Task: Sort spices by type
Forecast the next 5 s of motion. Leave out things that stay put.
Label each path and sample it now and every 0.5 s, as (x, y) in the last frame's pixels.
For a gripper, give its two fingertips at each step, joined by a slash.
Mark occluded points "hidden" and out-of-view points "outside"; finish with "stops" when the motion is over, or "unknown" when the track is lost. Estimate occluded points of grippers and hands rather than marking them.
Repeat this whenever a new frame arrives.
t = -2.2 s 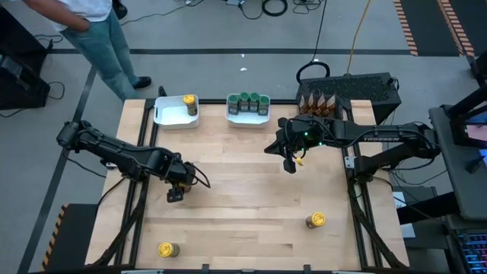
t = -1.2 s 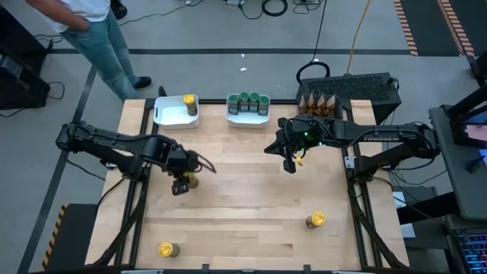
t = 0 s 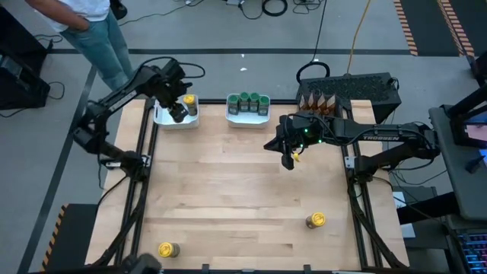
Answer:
robot's left gripper: (172, 106)/(179, 114) (171, 101)/(178, 108) (175, 101)/(182, 107) (176, 101)/(183, 108) (176, 101)/(184, 108) (175, 98)/(184, 107) (173, 88)/(183, 99) (181, 124)/(186, 136) (177, 173)/(182, 186) (171, 216)/(172, 234) (165, 240)/(161, 261)
robot's right gripper: (264, 147)/(264, 147) (264, 148)/(264, 148) (264, 147)/(264, 147) (264, 147)/(264, 147) (264, 148)/(264, 148) (264, 148)/(264, 148) (264, 148)/(264, 148) (265, 147)/(265, 147) (265, 153)/(265, 153) (262, 162)/(262, 162) (260, 172)/(260, 172)

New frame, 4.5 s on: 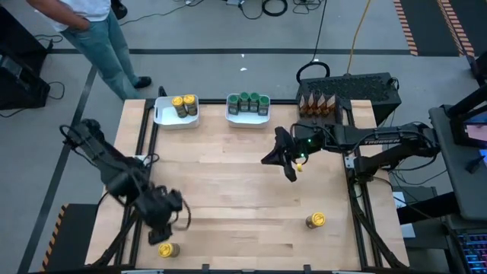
yellow-lidded spice jar: (169, 250) (169, 250) (169, 250) hidden hidden hidden hidden hidden (196, 186) (199, 129) (181, 108)
robot's left gripper: (171, 216)/(172, 234) (165, 240)/(161, 261) (170, 239)/(166, 260) (171, 239)/(168, 259) (172, 242)/(169, 262) (173, 242)/(170, 262) (172, 245)/(170, 258) (177, 232)/(176, 245) (193, 180)/(197, 191) (187, 138)/(194, 146) (170, 112)/(178, 118)
robot's right gripper: (262, 162)/(262, 162) (260, 172)/(260, 172) (261, 177)/(261, 177) (264, 189)/(264, 189) (261, 199)/(261, 199) (262, 204)/(262, 204) (261, 205)/(261, 205) (260, 204)/(260, 204) (256, 191)/(256, 191) (258, 173)/(258, 173) (258, 160)/(258, 160)

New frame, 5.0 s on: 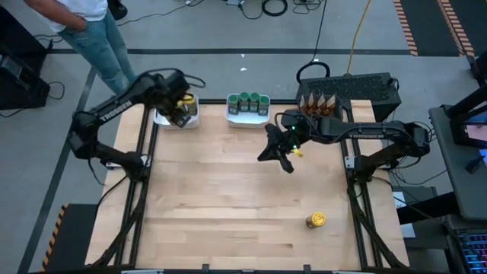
yellow-lidded spice jar: (181, 108) (175, 107) (169, 106) (166, 106) (169, 108) (168, 110) (170, 110) (178, 112) (184, 114) stops
robot's left gripper: (170, 112)/(178, 118) (163, 103)/(172, 108) (162, 103)/(171, 108) (162, 101)/(172, 105) (165, 104)/(175, 105) (165, 104)/(174, 110) (172, 102)/(175, 111) (182, 107)/(182, 117) (186, 107)/(186, 117) (187, 111)/(186, 121) (187, 111)/(186, 121)

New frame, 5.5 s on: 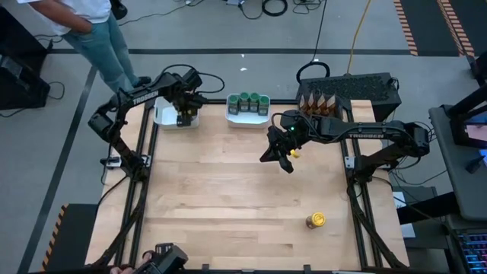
robot's left gripper: (188, 108)/(188, 120) (183, 107)/(185, 119) (181, 102)/(191, 109) (178, 107)/(191, 108) (173, 114)/(187, 115) (179, 109)/(192, 110) (179, 111)/(192, 113) (177, 116)/(190, 117) (179, 115)/(192, 116) (178, 116)/(188, 117) (169, 112)/(180, 114)

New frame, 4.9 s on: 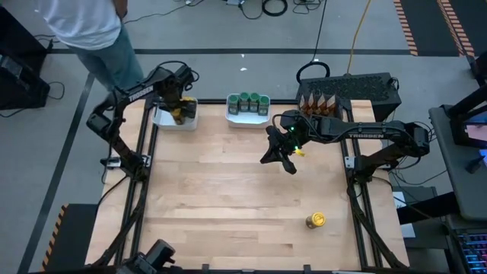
yellow-lidded spice jar: (177, 116) (168, 113) (170, 107) (170, 107) (170, 107) (170, 107) (170, 107) hidden (170, 107) stops
robot's left gripper: (172, 112)/(182, 114) (163, 108)/(173, 112) (164, 104)/(175, 106) (165, 104)/(176, 106) (164, 104)/(176, 105) (164, 100)/(176, 101) (168, 83)/(181, 84) (220, 104)/(228, 113) (268, 147)/(269, 161) (291, 182)/(290, 199) (313, 205)/(313, 223)
robot's right gripper: (261, 162)/(261, 162) (261, 162)/(261, 162) (261, 162)/(261, 162) (261, 162)/(261, 162) (260, 161)/(260, 161) (260, 161)/(260, 161) (261, 161)/(261, 161) (277, 159)/(277, 159) (311, 176)/(311, 176) (320, 177)/(320, 177) (320, 176)/(320, 176)

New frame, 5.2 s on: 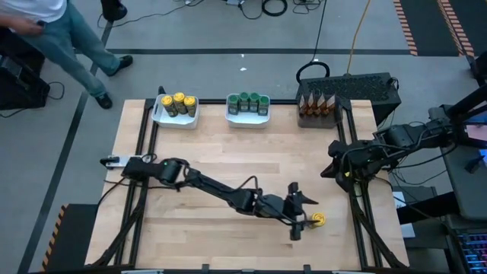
robot's left gripper: (319, 205)/(320, 223) (322, 211)/(323, 228) (321, 208)/(321, 225) (322, 206)/(324, 223) (322, 206)/(324, 223) (320, 205)/(324, 221) (321, 204)/(324, 219) (321, 204)/(323, 221) (298, 188)/(300, 204) (274, 189)/(273, 204) (260, 183)/(259, 199)
robot's right gripper: (321, 176)/(321, 176) (326, 176)/(326, 176) (326, 176)/(326, 176) (325, 176)/(325, 176) (325, 176)/(325, 176) (325, 176)/(325, 176) (323, 176)/(323, 176) (324, 176)/(324, 176) (326, 211)/(326, 211) (337, 237)/(337, 237) (326, 233)/(326, 233)

